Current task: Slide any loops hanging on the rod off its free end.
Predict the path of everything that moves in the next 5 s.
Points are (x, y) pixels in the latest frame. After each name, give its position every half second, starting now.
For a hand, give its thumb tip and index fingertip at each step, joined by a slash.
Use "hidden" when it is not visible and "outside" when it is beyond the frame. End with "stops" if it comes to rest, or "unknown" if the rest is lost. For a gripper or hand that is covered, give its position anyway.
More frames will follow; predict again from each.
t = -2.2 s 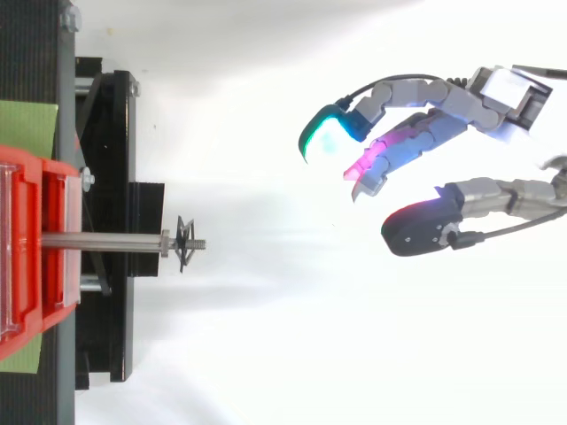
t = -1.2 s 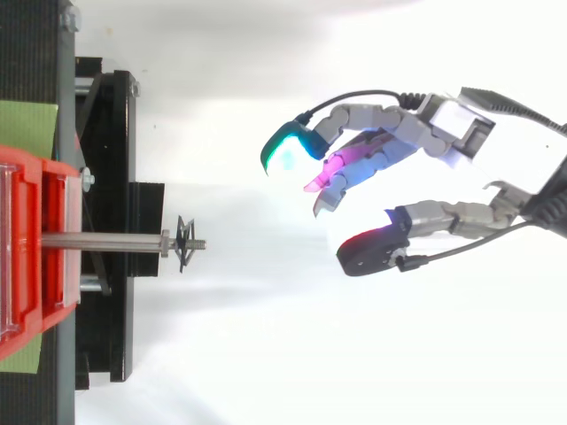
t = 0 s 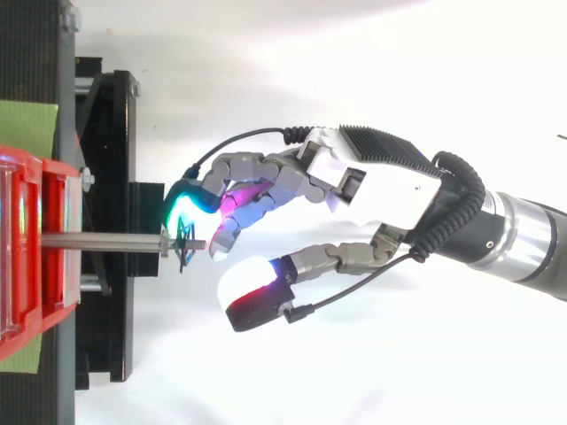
black rectangular loop: (185, 244) (185, 244) (184, 244) (182, 244) (181, 241) (183, 236) (184, 232) (187, 229) (191, 227) (199, 227) (222, 230)
black rectangular loop: (184, 246) (184, 246) (183, 246) (181, 246) (181, 243) (182, 240) (183, 237) (184, 235) (186, 233) (192, 232) (215, 233)
black rectangular loop: (186, 242) (186, 242) (185, 242) (183, 241) (182, 237) (184, 231) (185, 225) (190, 221) (195, 218) (205, 217) (230, 221)
steel rod with threaded end: (124, 243) (124, 243) (124, 243) (124, 243) (124, 241) (124, 237) (124, 234) (124, 231) (123, 229) (124, 228) (127, 235)
robot hand: (221, 300)/(177, 235) (219, 287)/(179, 229) (199, 279)/(157, 231) (188, 277)/(145, 232) (186, 275)/(144, 231) (187, 269)/(149, 229) (187, 263)/(153, 227) (188, 259)/(160, 228) (190, 256)/(169, 231) (195, 253)/(180, 233) (220, 250)/(208, 231)

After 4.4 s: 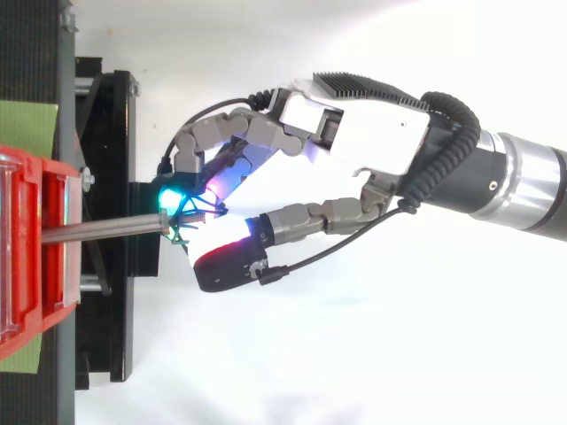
black rectangular loop: (195, 226) (215, 230) (251, 228) (283, 217) (291, 214) (298, 211) (301, 211) (303, 212) (303, 207) (306, 210) (308, 212)
black rectangular loop: (188, 232) (208, 234) (242, 229) (273, 214) (281, 213) (289, 213) (295, 213) (300, 214) (300, 209) (303, 212) (306, 213)
black rectangular loop: (200, 216) (223, 223) (260, 212) (291, 202) (297, 200) (303, 199) (306, 200) (307, 202) (307, 199) (308, 203) (310, 205)
robot hand: (190, 254)/(175, 233) (213, 251)/(199, 232) (248, 245)/(241, 228) (279, 235)/(276, 224) (281, 230)/(280, 221) (282, 225)/(284, 218) (283, 228)/(286, 218) (284, 233)/(288, 219) (279, 220)/(289, 217) (285, 237)/(290, 219) (285, 243)/(290, 222)

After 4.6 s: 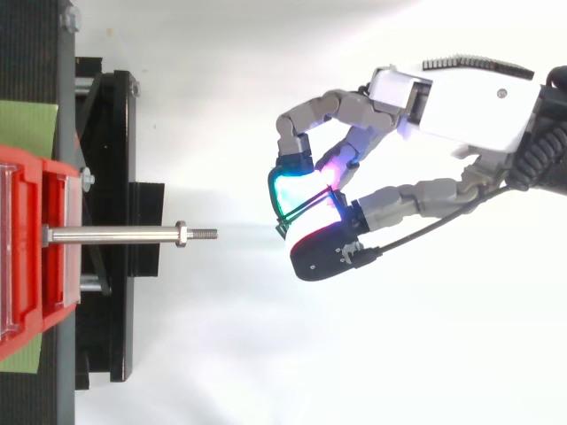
black rectangular loop: (307, 212) (308, 212) (310, 213) (311, 210) (311, 207) (313, 208) (315, 220) (315, 223) (315, 221) (315, 233) (297, 243)
black rectangular loop: (304, 212) (307, 213) (310, 213) (311, 210) (311, 207) (312, 207) (315, 219) (315, 222) (315, 221) (315, 232) (314, 232)
black rectangular loop: (308, 204) (311, 206) (313, 208) (313, 206) (313, 204) (314, 205) (316, 217) (316, 220) (316, 219) (316, 230) hidden
robot hand: (287, 243)/(290, 220) (285, 243)/(291, 222) (283, 244)/(291, 225) (282, 236)/(293, 226) (282, 229)/(294, 227) (283, 228)/(296, 230) (289, 251)/(298, 239) (288, 250)/(298, 239) (285, 240)/(298, 238) (292, 263)/(298, 241) (286, 250)/(298, 242)

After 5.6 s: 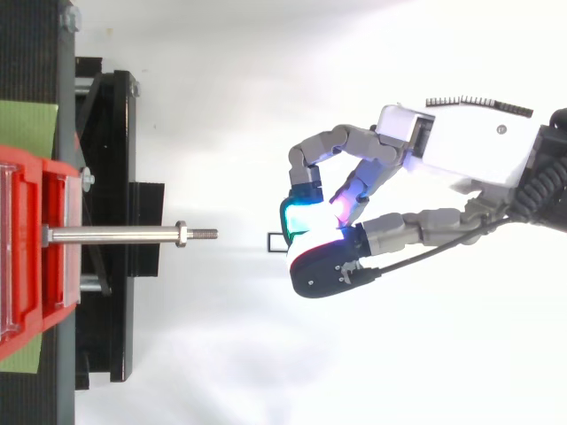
black rectangular loop: (313, 235) (282, 285) (271, 296) (267, 301) stops
robot hand: (288, 260)/(298, 243) (285, 251)/(299, 243) (285, 250)/(299, 244) (286, 256)/(299, 246) (284, 250)/(299, 246) (283, 245)/(299, 246) (284, 243)/(299, 246) (281, 250)/(295, 248) (263, 261)/(273, 251) (263, 267)/(273, 251) (263, 267)/(271, 252)

